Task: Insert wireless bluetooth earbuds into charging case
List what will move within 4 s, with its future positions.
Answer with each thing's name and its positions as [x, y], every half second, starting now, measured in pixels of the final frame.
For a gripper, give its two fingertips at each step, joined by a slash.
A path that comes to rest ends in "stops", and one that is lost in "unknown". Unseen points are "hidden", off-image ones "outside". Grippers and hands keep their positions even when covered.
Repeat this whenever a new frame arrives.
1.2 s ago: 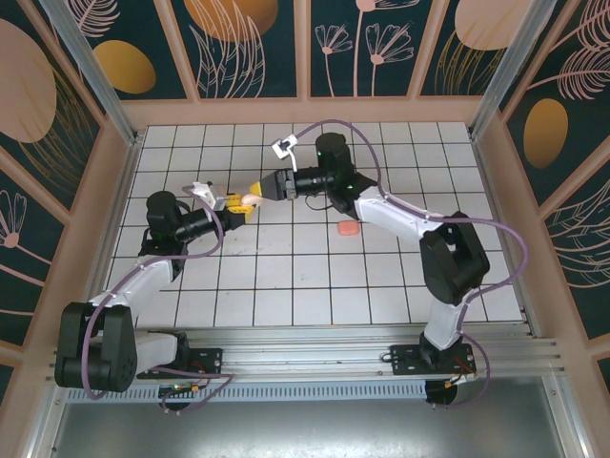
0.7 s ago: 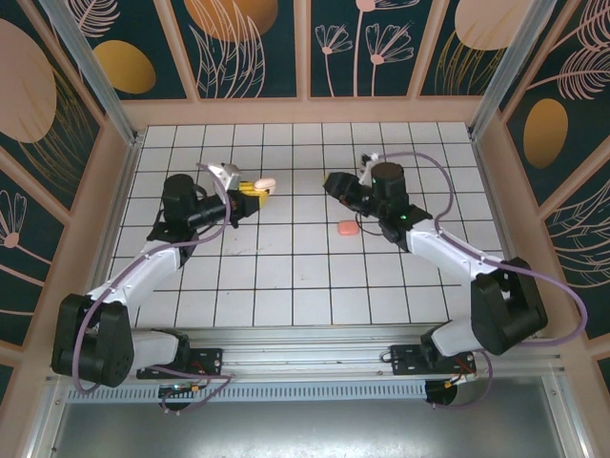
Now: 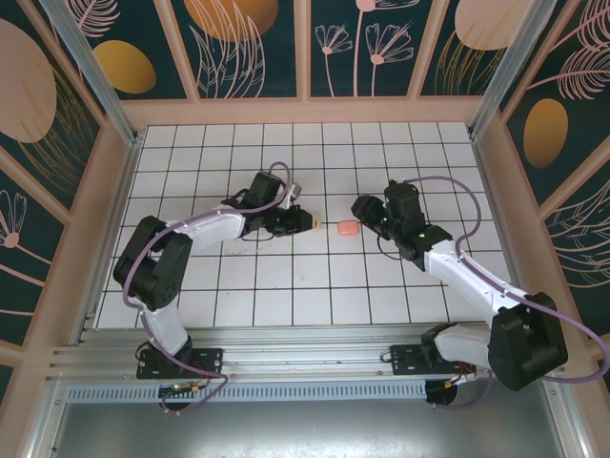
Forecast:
pale pink charging case: [313, 223] [309, 238] [307, 243] stops
robot's left gripper: [310, 225]/[314, 224] [310, 243]/[316, 241] [293, 247]/[308, 244] [243, 208]/[273, 202] [171, 206]/[204, 195] [159, 216]/[192, 205] stops
robot's right gripper: [355, 204]/[366, 211] [351, 211]/[362, 217] [352, 204]/[362, 209] [384, 187]/[411, 199] [425, 192]/[455, 204] [416, 202]/[448, 209] [414, 207]/[447, 212] [412, 206]/[445, 209] unknown

